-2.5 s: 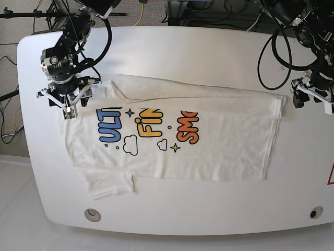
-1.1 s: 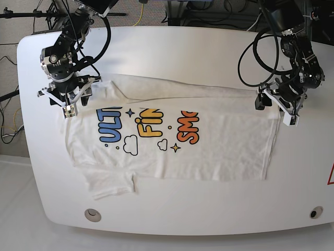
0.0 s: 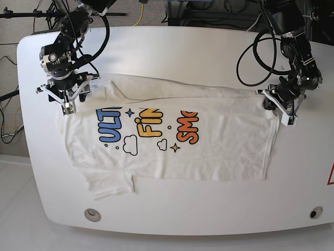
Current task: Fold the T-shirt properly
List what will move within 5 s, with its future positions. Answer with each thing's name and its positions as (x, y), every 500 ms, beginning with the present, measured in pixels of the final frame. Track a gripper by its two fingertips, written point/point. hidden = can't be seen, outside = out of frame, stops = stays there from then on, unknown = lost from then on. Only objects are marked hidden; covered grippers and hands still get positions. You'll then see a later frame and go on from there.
robot's left gripper: (268, 110)/(267, 110) (269, 112)/(268, 112) (271, 114)/(271, 114) (271, 120)/(270, 120) (267, 119)/(263, 119) (269, 124)/(264, 124) (281, 127)/(274, 126) (280, 131)/(277, 130) (279, 137)/(272, 137) (282, 131)/(275, 130) (282, 122)/(278, 122)
robot's right gripper: (82, 101)/(67, 103) (82, 100)/(68, 103) (83, 101)/(69, 104) (82, 100)/(67, 102) (84, 100)/(68, 102) (84, 101)/(68, 103) (84, 101)/(68, 103) (84, 101)/(68, 104) (87, 96)/(71, 99) stops

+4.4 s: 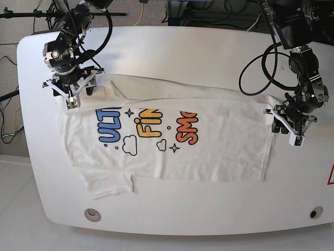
robot's left gripper: (282, 133)/(275, 132) (282, 123)/(278, 122) (277, 111)/(272, 110) (274, 103)/(270, 102) (278, 111)/(270, 109) (282, 112)/(273, 109) (282, 112)/(273, 110) (280, 110)/(271, 107) (279, 105)/(271, 103) stops
robot's right gripper: (88, 95)/(72, 98) (87, 97)/(71, 100) (82, 97)/(71, 99) (83, 96)/(67, 100) (84, 96)/(64, 100) (82, 96)/(63, 100) (81, 95)/(62, 99) (85, 93)/(66, 96) (74, 91)/(56, 93) (77, 90)/(59, 93) (81, 92)/(63, 94)

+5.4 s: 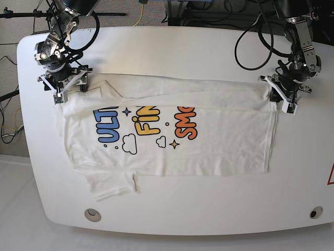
white printed T-shirt: (163, 129) (161, 127) (158, 125) (159, 126) (158, 125) (157, 120) (157, 114) (159, 108) (159, 106) stops
robot's left gripper: (275, 102)/(273, 102) (278, 101)/(270, 99) (278, 100)/(268, 98) (270, 99)/(268, 98) (270, 99)/(269, 99) (270, 89)/(269, 89) (268, 82)/(267, 81) (269, 73)/(267, 72) (269, 73)/(267, 72) (269, 74)/(266, 73) (272, 75)/(265, 73)
robot's right gripper: (84, 91)/(66, 93) (79, 87)/(61, 88) (76, 86)/(58, 86) (76, 88)/(64, 88) (71, 86)/(69, 86) (70, 76)/(68, 76) (71, 75)/(67, 75) (72, 75)/(69, 75) (73, 69)/(70, 69) (73, 68)/(70, 68) (77, 63)/(63, 64)

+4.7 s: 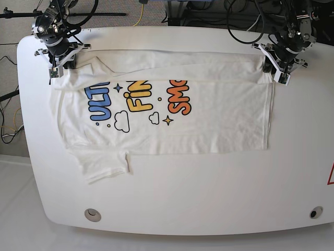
white printed T-shirt: (158, 104) (159, 102) (159, 102) (159, 102) (159, 102) (159, 102) (159, 103) (159, 103) (158, 102) (156, 90) (155, 87)
robot's left gripper: (269, 73)/(266, 72) (275, 84)/(264, 80) (281, 94)/(271, 90) (280, 94)/(270, 90) (279, 90)/(264, 84) (261, 91)/(260, 90) (260, 82)/(260, 82) (264, 89)/(264, 89) (265, 100)/(264, 100) (265, 86)/(264, 86) (277, 103)/(269, 100)
robot's right gripper: (74, 66)/(70, 66) (78, 62)/(60, 64) (77, 69)/(58, 72) (76, 70)/(57, 73) (67, 75)/(46, 77) (70, 81)/(63, 83) (92, 73)/(92, 73) (82, 85)/(81, 85) (86, 94)/(85, 94) (83, 73)/(83, 73) (73, 98)/(63, 100)

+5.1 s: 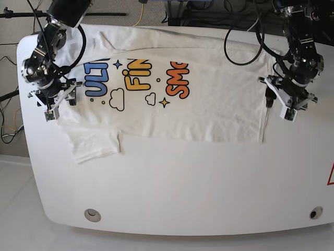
robot's left gripper: (283, 112)/(269, 107) (300, 138)/(284, 136) (292, 133)/(276, 129) (281, 132)/(265, 126) (284, 136)/(269, 134) (286, 143)/(269, 141) (284, 142)/(268, 140) (280, 138)/(264, 136) (282, 139)/(265, 136) (277, 137)/(261, 136) (276, 136)/(260, 135)
robot's right gripper: (74, 104)/(59, 106) (72, 114)/(56, 116) (68, 128)/(51, 128) (76, 140)/(61, 139) (84, 141)/(70, 140) (84, 147)/(70, 145) (85, 147)/(72, 145) (87, 147)/(74, 145) (84, 144)/(81, 144) stops

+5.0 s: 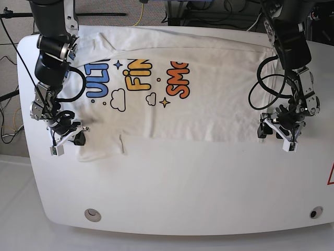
white printed T-shirt: (156, 87) (156, 87) (156, 87) (157, 87) (157, 87) (158, 86) (159, 86) (159, 86) (159, 85) (158, 83) (159, 81)
robot's left gripper: (276, 136)/(260, 135) (266, 138)/(255, 137) (264, 138)/(253, 138) (262, 138)/(254, 138) (259, 136)/(258, 136) (262, 135)/(261, 135) (265, 138)/(264, 137) (266, 133)/(265, 133) (266, 126)/(266, 126) (269, 119)/(268, 119) (272, 113)/(272, 113)
robot's right gripper: (84, 143)/(83, 143) (84, 143)/(84, 143) (85, 143)/(84, 143) (85, 143)/(85, 143) (86, 143)/(85, 143) (86, 144)/(85, 144) (85, 145)/(85, 145) (79, 154)/(79, 154) (75, 144)/(74, 144) (72, 136)/(71, 136) (69, 130)/(69, 130)

